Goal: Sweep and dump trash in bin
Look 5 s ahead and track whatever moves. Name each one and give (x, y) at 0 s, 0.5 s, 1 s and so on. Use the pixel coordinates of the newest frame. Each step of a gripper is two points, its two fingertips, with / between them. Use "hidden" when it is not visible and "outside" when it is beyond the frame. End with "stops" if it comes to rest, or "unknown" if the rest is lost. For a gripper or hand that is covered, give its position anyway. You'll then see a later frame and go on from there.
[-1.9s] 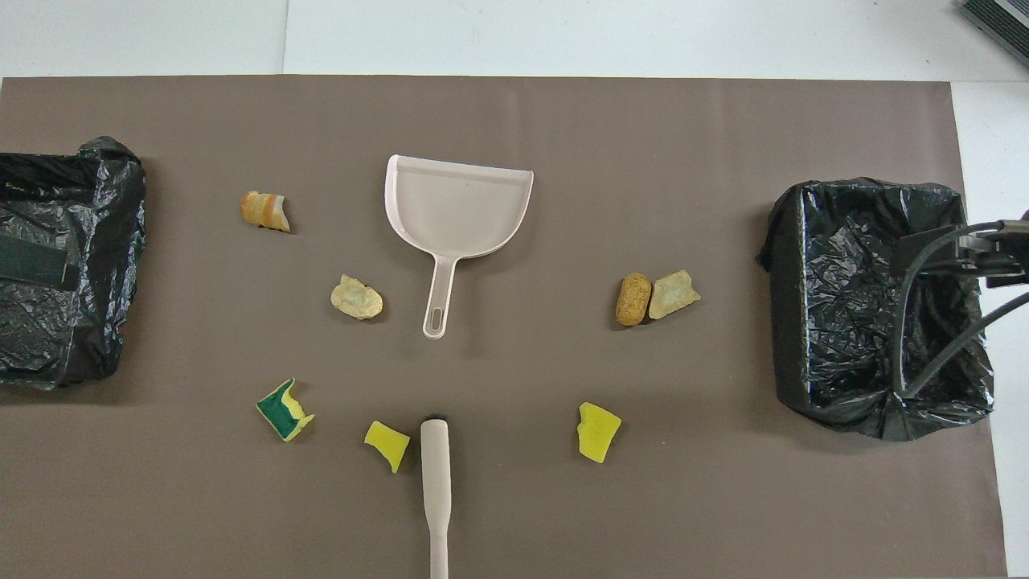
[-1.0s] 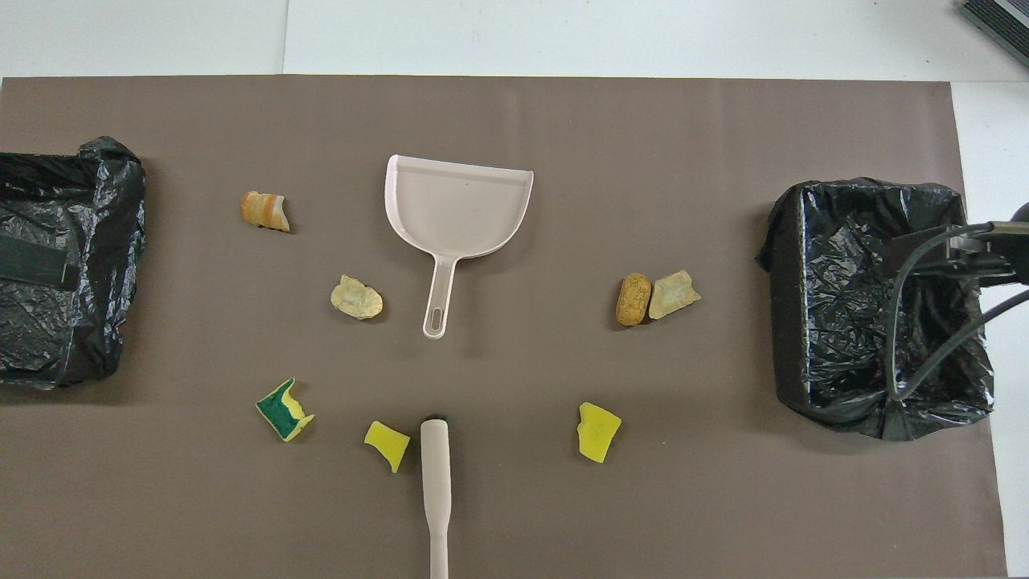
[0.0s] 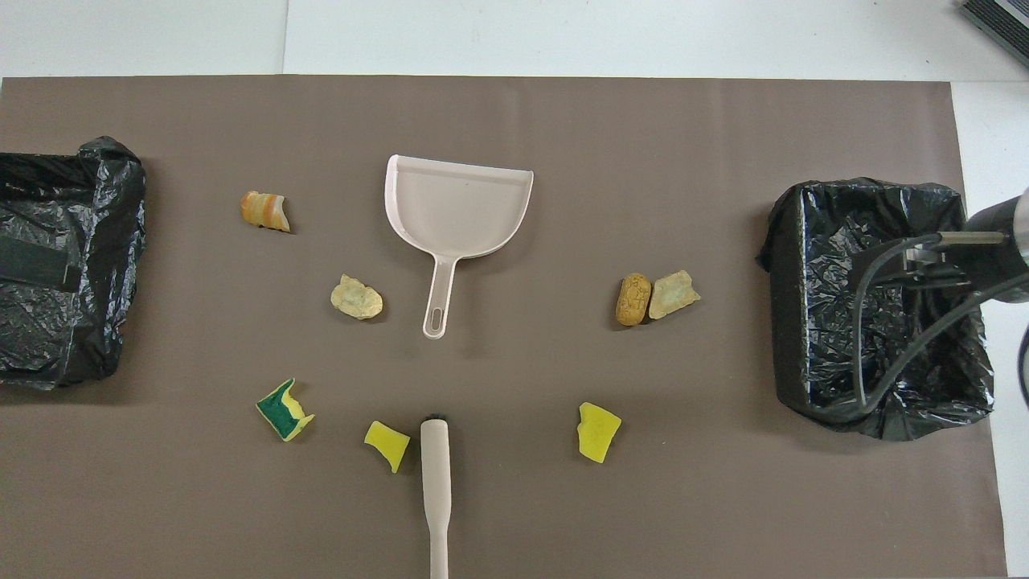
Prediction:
beige hand brush: (437, 508) (437, 508) (437, 508) (437, 508) (437, 508) (437, 508) (437, 508) (437, 508) (437, 511) (428, 507) (399, 484)
yellow sponge piece: (388, 444) (388, 444) (388, 444) (388, 444) (388, 444) (388, 444) (388, 444) (388, 444) (388, 444) (388, 444) (371, 431)
robot's left gripper: (66, 278)/outside (75, 281)/outside (192, 358)/(93, 351) (368, 497)/(282, 494) (434, 529)/(362, 527) (452, 557)/(388, 557) (460, 559)/(399, 559) (447, 560)/(414, 560) (441, 559)/(424, 558) (434, 560)/(417, 558) (402, 526)/(385, 524)
robot's right gripper: (938, 285)/(850, 282) (799, 265)/(722, 266) (688, 252)/(620, 247) (595, 269)/(534, 255) (531, 293)/(473, 272) (528, 285)/(470, 265) stops

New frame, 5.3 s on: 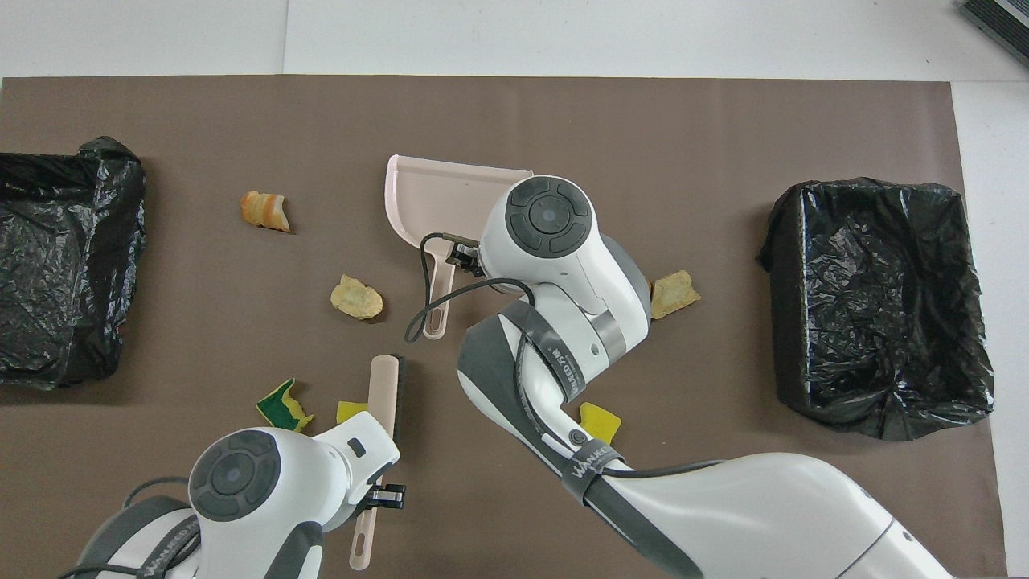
beige dustpan: (457, 222) (457, 222) (457, 222) (457, 222) (460, 221) (463, 218) (462, 211) (462, 220) (478, 238) (484, 276) (487, 314)
beige hand brush: (375, 462) (352, 440) (265, 360) (216, 268) (197, 219) (188, 188) (201, 218) (221, 277) (209, 314) (206, 358) (209, 403)
striped croissant piece: (265, 211) (265, 211) (265, 211) (265, 211) (265, 211) (265, 211) (276, 225) (307, 271) (314, 291) stops
yellow sponge piece: (354, 417) (334, 399) (266, 356) (283, 342) stops
robot's left gripper: (380, 496)/(363, 495) (322, 456)/(305, 455) (257, 389)/(239, 388) (210, 305)/(192, 303) (171, 218)/(156, 208) (152, 214)/(141, 201) (171, 249)/(162, 236) (192, 327)/(181, 314) (182, 358)/(165, 350) (200, 432)/(180, 438) (237, 417)/(220, 424)
robot's right gripper: (529, 286)/(471, 265) (492, 311)/(432, 297) (484, 317)/(425, 309) (479, 303)/(429, 297) (469, 300)/(437, 297) (465, 296)/(445, 294) (479, 284)/(459, 286) (515, 287)/(498, 299) (569, 265)/(561, 285) (578, 282)/(579, 302) (571, 288)/(573, 308)

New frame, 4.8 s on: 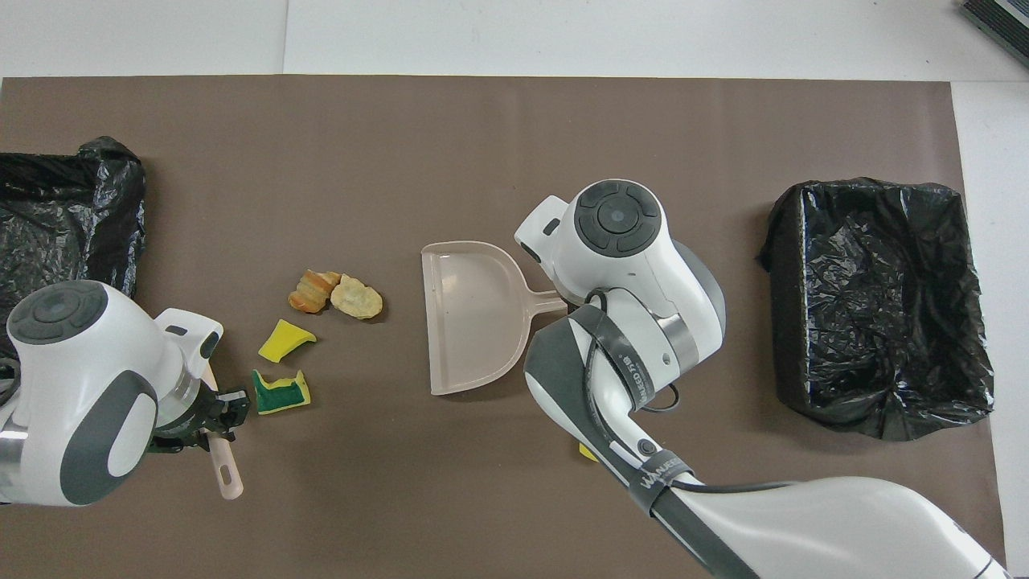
beige hand brush: (207, 405) (216, 396) (260, 346) (330, 353) (397, 346) (371, 368) (287, 426) (252, 435) (252, 431) (410, 349) (427, 350)
striped croissant piece: (314, 291) (314, 291) (318, 291) (388, 300) (453, 309) (451, 310) (450, 310) (450, 310) (450, 310) (479, 275) (485, 273)
pale rounded bread piece: (357, 298) (357, 298) (359, 298) (415, 315) (469, 343) (469, 343) (469, 343) (469, 343) (469, 343) (500, 335) (503, 336)
green and yellow sponge piece: (281, 392) (281, 392) (281, 392) (281, 392) hidden hidden hidden (281, 392) (286, 391) (440, 302) (454, 299)
yellow sponge piece: (286, 339) (287, 339) (302, 333) (370, 340) (434, 352) (432, 352) (431, 352) (431, 352) (431, 352) (474, 311) (479, 312)
robot's left gripper: (225, 432)/(207, 441) (250, 389)/(232, 392) (275, 381)/(259, 377) (354, 400)/(339, 393) (392, 372)/(375, 368) (351, 420)/(333, 424) (283, 467)/(266, 477) (276, 454)/(259, 464) (345, 397)/(331, 405) (436, 373)/(421, 379) (447, 378)/(432, 383)

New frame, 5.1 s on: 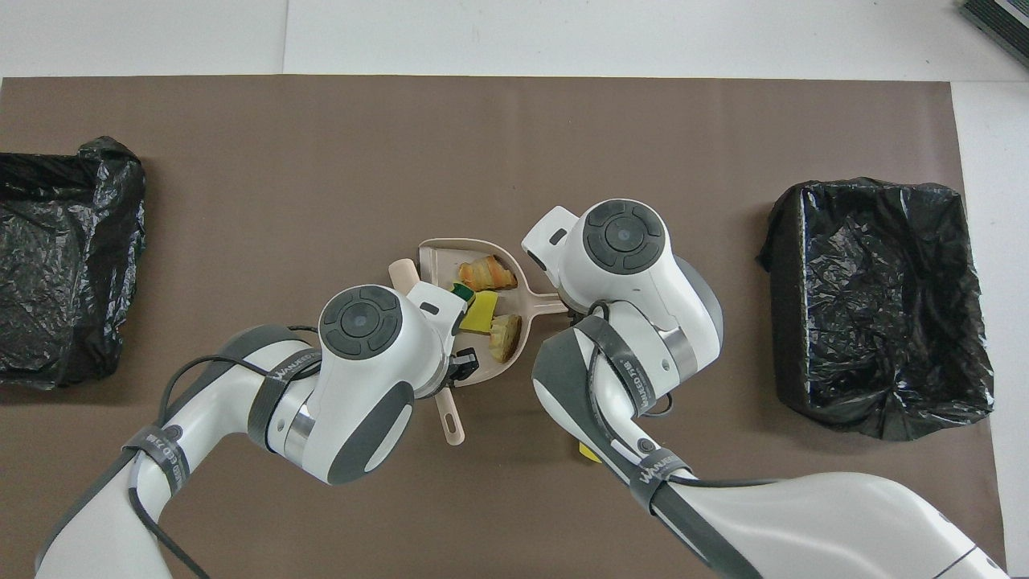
beige dustpan: (486, 310) (488, 309) (501, 299) (522, 285) (579, 255) (667, 222) (788, 219) (907, 248) (964, 294) (996, 328) (1015, 331)
beige hand brush: (428, 351) (421, 368) (424, 413) (442, 473) (468, 510) stops
striped croissant piece: (486, 273) (488, 272) (502, 260) (524, 248) (579, 218) (666, 186) (781, 182) (893, 207) (939, 249) (911, 282) (886, 291)
pale rounded bread piece: (503, 336) (507, 335) (515, 324) (538, 312) (594, 286) (676, 258) (791, 258) (908, 285) (954, 319) (880, 333) (857, 360)
green and yellow sponge piece: (455, 299) (453, 302) (451, 297) (472, 285) (524, 255) (607, 220) (721, 217) (833, 249) (871, 292) (838, 296) (829, 299)
yellow sponge piece: (479, 312) (480, 311) (485, 299) (506, 285) (560, 256) (645, 223) (762, 221) (880, 250) (915, 287) (868, 302) (860, 311)
robot's left gripper: (445, 381)/(429, 387) (425, 415)/(409, 420) (442, 461)/(425, 464) (454, 519)/(436, 522) (476, 565)/(459, 566) (476, 567)/(459, 568) (473, 566)/(456, 566) (477, 556)/(451, 555) (475, 464)/(408, 460) (336, 339)/(255, 332) (119, 306)/(17, 297)
robot's right gripper: (575, 291)/(576, 311) (585, 286)/(586, 306) (593, 278)/(593, 299) (620, 265)/(621, 286) (679, 241)/(680, 262) (774, 217)/(774, 239) (920, 217)/(919, 242) outside outside outside outside

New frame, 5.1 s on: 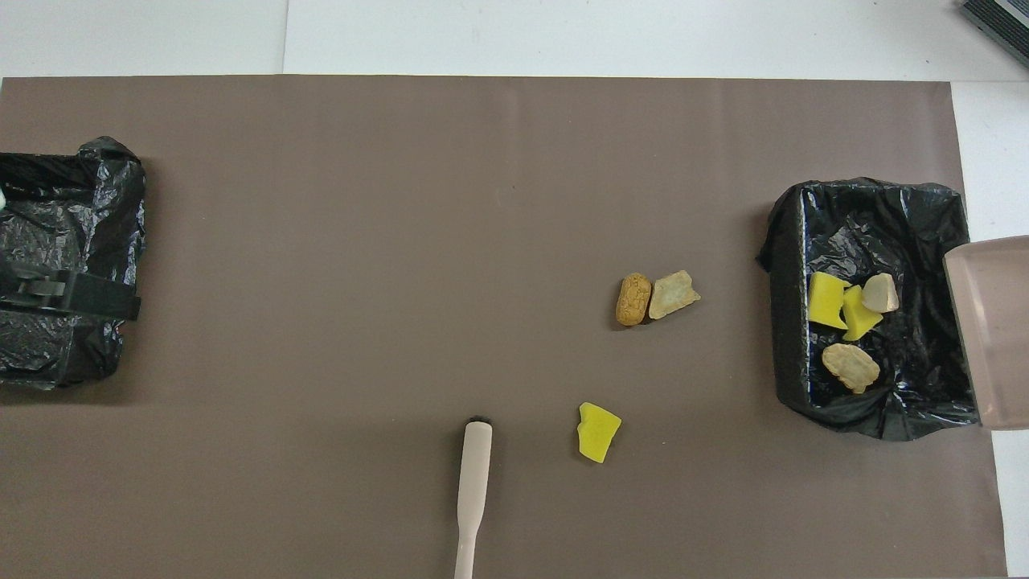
beige dustpan: (1019, 331) (959, 269) (891, 238) (668, 152) (571, 164) (487, 218) (478, 222) stops
robot's left gripper: (102, 299)/outside (77, 281)/outside (70, 290)/outside (84, 304)/outside (79, 308)/outside (77, 308)/outside (80, 310)/outside (127, 277)/(26, 266) (317, 236)/(238, 223) (449, 257)/(384, 249) (492, 264)/(431, 262)
robot's right gripper: outside outside (899, 234)/(882, 253) (718, 226)/(698, 236) (551, 276)/(530, 279) (489, 306)/(469, 306) (502, 293)/(449, 292) (503, 372)/(436, 365) (511, 477)/(444, 471) (508, 528)/(443, 521) (493, 559)/(434, 552)

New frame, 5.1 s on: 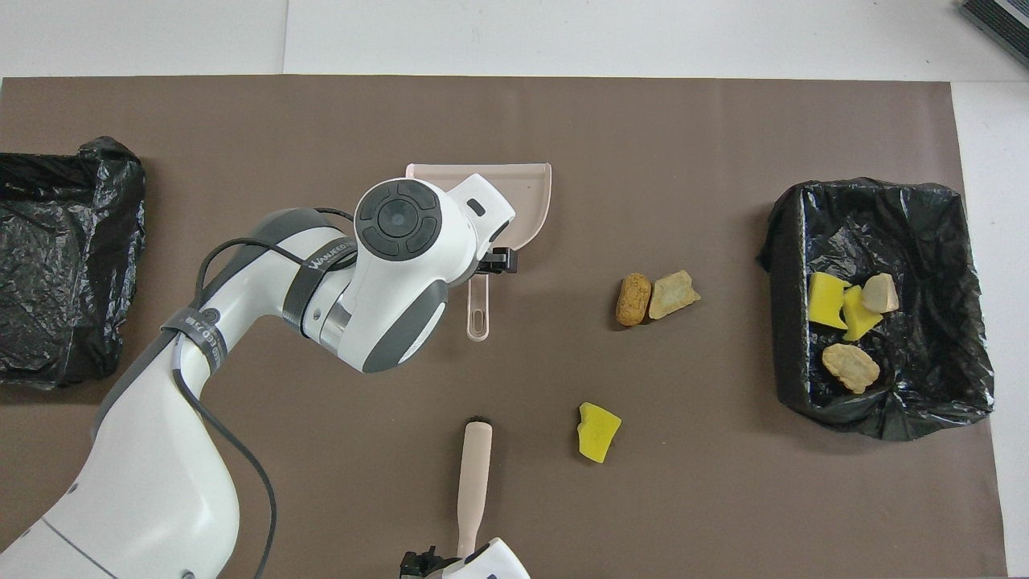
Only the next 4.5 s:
beige dustpan: (478, 224) (478, 224) (476, 224) (428, 238) (419, 268) (426, 286) (442, 310) (444, 313) (448, 317) (452, 318)
beige hand brush: (471, 510) (471, 510) (471, 510) (473, 513) (479, 509) (536, 454) (645, 347) (694, 319) (672, 333) (579, 364)
golden brown nugget: (633, 299) (633, 299) (633, 299) (633, 299) (633, 299) (633, 299) (633, 299) (633, 299) (587, 308) (514, 321)
pale angular bread piece: (674, 294) (674, 294) (674, 294) (674, 294) (674, 294) (674, 294) (674, 294) (674, 294) (624, 308) (548, 330)
robot's left gripper: (493, 264)/(433, 263) (502, 267)/(452, 268) (475, 267)/(455, 265) (375, 285)/(360, 269) (346, 291)/(341, 271) (374, 316)/(372, 295) (375, 327)/(373, 306) stops
robot's right gripper: (493, 559)/(436, 552) (493, 561)/(445, 554) (490, 561)/(453, 556) (475, 560)/(458, 557) (482, 554)/(465, 552) (590, 468)/(571, 467) (683, 355)/(665, 357) (746, 352)/(730, 355) (666, 372)/(650, 374) (561, 400)/(546, 400)

